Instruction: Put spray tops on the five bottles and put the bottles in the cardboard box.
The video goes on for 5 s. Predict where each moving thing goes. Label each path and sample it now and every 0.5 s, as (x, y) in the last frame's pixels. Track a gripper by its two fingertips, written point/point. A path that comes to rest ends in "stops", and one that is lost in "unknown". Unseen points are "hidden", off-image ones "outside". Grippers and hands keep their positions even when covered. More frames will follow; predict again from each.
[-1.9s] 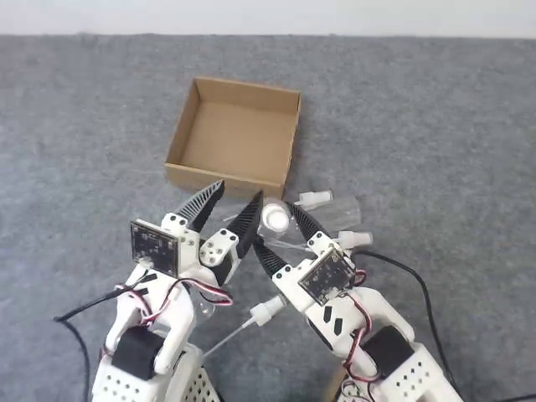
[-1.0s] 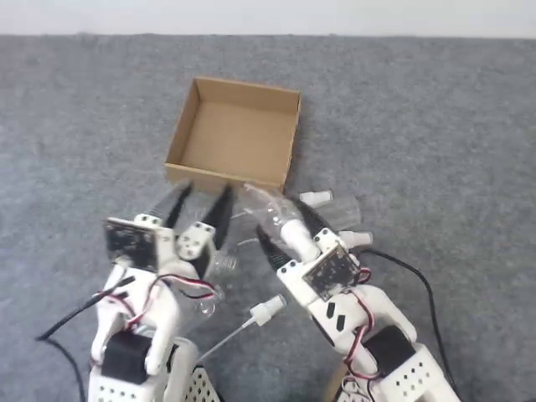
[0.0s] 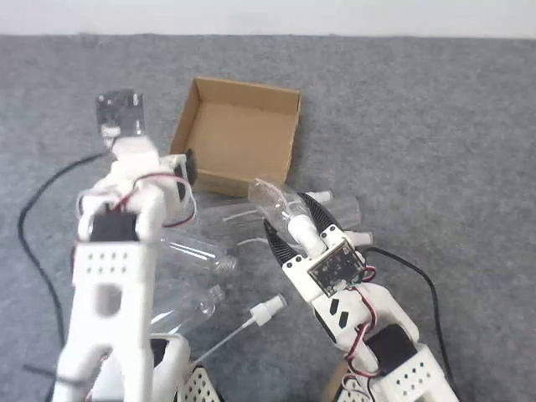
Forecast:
clear bottle with spray top: (285, 214) (288, 213) (305, 208) (319, 202) (334, 197) (339, 194) (339, 194) (334, 196) (330, 195) (332, 178) (308, 138)
cardboard box: (235, 138) (235, 138) (237, 140) (246, 144) (254, 149) stops
white spray top with tube: (288, 205) (288, 205) (290, 206) (297, 207) (305, 209) stops
left gripper: (155, 154)/(189, 151) (145, 159)/(176, 152) (158, 161)/(185, 158) (175, 164)/(198, 162) (193, 166)/(212, 167) (194, 165)/(213, 166) (180, 159)/(202, 159) (143, 164)/(164, 157) (121, 172)/(140, 161) (116, 178)/(134, 164) (110, 180)/(128, 166)
right gripper: (265, 219)/(300, 193) (268, 218)/(303, 192) (283, 214)/(318, 191) (297, 207)/(334, 188) (310, 200)/(350, 184) (316, 197)/(357, 183) (316, 197)/(357, 183) (310, 198)/(351, 183) (305, 197)/(347, 179) (305, 179)/(350, 157) (284, 141)/(327, 121)

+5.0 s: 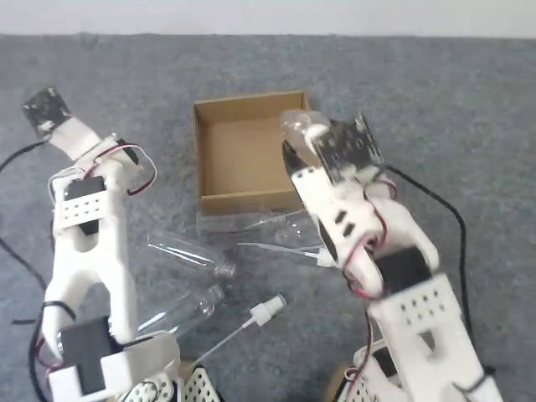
clear bottle with spray top: (308, 138) (265, 117) (238, 112) (219, 107) stops
right gripper: (284, 141)/(327, 121) (245, 126)/(281, 106) (222, 126)/(254, 106) (207, 126)/(237, 105) (206, 130)/(235, 109) (204, 130)/(234, 109) (203, 131)/(235, 109) (203, 131)/(237, 109) (205, 137)/(243, 111) (208, 139)/(245, 112) (214, 142)/(251, 116)

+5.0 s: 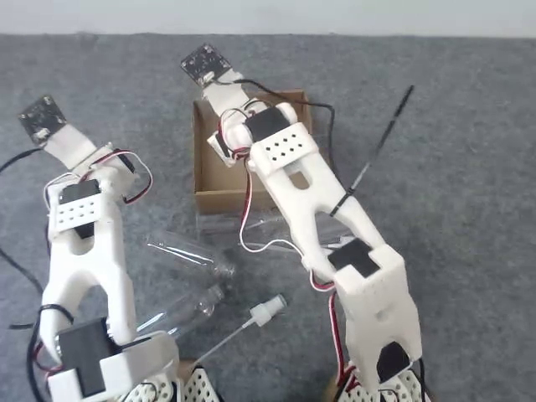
white spray top with tube: (325, 246) (325, 246) (325, 246) (325, 246) (325, 246) (325, 246) (325, 246) (326, 249) (327, 254) stops
white spray top with tube: (305, 254) (305, 254) (305, 254) (305, 254) (305, 254) (305, 254) (305, 254) (305, 256) (304, 266) (303, 281) (303, 290)
left gripper: (106, 184)/(124, 172) (107, 183)/(126, 171) (107, 183)/(126, 171) (102, 195)/(121, 183) (95, 210)/(116, 198) (91, 219)/(113, 208) stops
right gripper: (214, 142)/(251, 116) (229, 137)/(267, 111) (245, 153)/(280, 127) (261, 176)/(293, 147) (277, 199)/(304, 167) (294, 230)/(311, 193) (298, 247)/(306, 207) (301, 252)/(306, 213) (304, 251)/(310, 215) (309, 244)/(320, 211) (326, 238)/(344, 209)

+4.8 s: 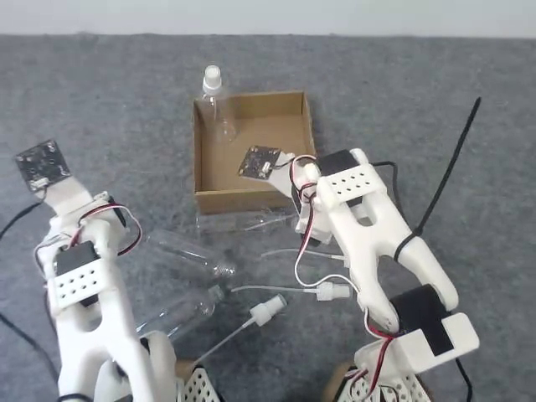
clear plastic bottle: hidden (402, 246) (406, 250) (410, 253) (410, 253) (411, 255) (415, 263) (418, 271) (420, 276) hidden (373, 250)
right gripper: (312, 240)/(326, 209) (347, 234)/(371, 208) (368, 234)/(395, 209) (375, 240)/(401, 213) (378, 246)/(403, 219) (380, 252)/(405, 225) (381, 257)/(405, 230) (382, 262)/(406, 235) (379, 268)/(405, 242) (364, 268)/(393, 244) (350, 240)/(383, 221)

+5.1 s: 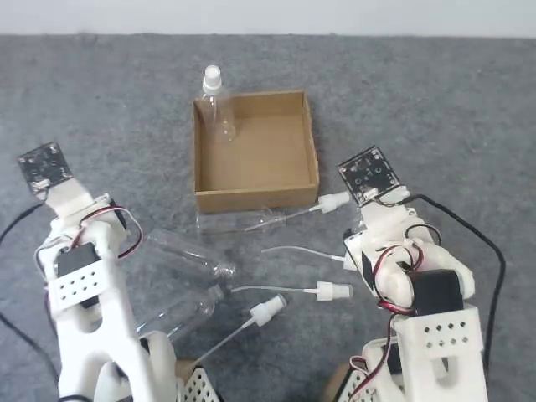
clear plastic bottle: (373, 250) (368, 239) hidden hidden hidden hidden hidden hidden hidden hidden hidden
white spray top with tube: (248, 323) (248, 323) (248, 323) (248, 323) (248, 323) (248, 323) (248, 323) (248, 323) (248, 323) (246, 313) (233, 294)
left gripper: (95, 224)/(116, 212) (90, 220)/(116, 210) (114, 221)/(141, 216) (138, 221)/(167, 222) (166, 227)/(196, 234) (212, 257)/(236, 271) (247, 288)/(268, 309) (257, 307)/(275, 331) (257, 307)/(271, 327) (258, 295)/(268, 307) (241, 270)/(253, 279)
right gripper: (348, 234)/(381, 216) (345, 224)/(381, 210) (354, 224)/(391, 213) (363, 224)/(400, 216) (372, 223)/(410, 218) (384, 221)/(422, 219) (394, 219)/(431, 219) (397, 218)/(435, 219) (397, 218)/(435, 219) (397, 218)/(435, 219) (388, 217)/(425, 217)

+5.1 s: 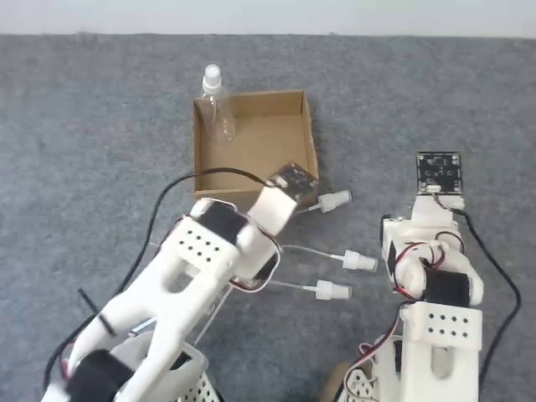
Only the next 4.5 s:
clear plastic bottle: hidden (382, 248) (375, 246) (362, 240) (340, 225) (309, 202) (293, 188) (282, 198) (269, 208) (260, 212)
white spray top with tube: (229, 290) (226, 272) (218, 242) (197, 218) (174, 204) (153, 197) (144, 190) (130, 176) (132, 167) (139, 168)
left gripper: (237, 265)/(250, 273) (239, 238)/(254, 245) (220, 212)/(239, 217) (191, 194)/(217, 196) (163, 189)/(193, 185) (137, 186)/(166, 178) (118, 176)/(150, 166) (98, 167)/(130, 153) (100, 156)/(130, 145) (107, 153)/(137, 148)
right gripper: (385, 217)/(423, 216) (363, 217)/(402, 214) (354, 218)/(392, 214) (340, 219)/(379, 212) (317, 214)/(355, 201) (282, 193)/(323, 174) (265, 180)/(305, 160) (259, 198)/(295, 172) (246, 213)/(278, 185) (238, 215)/(265, 189)

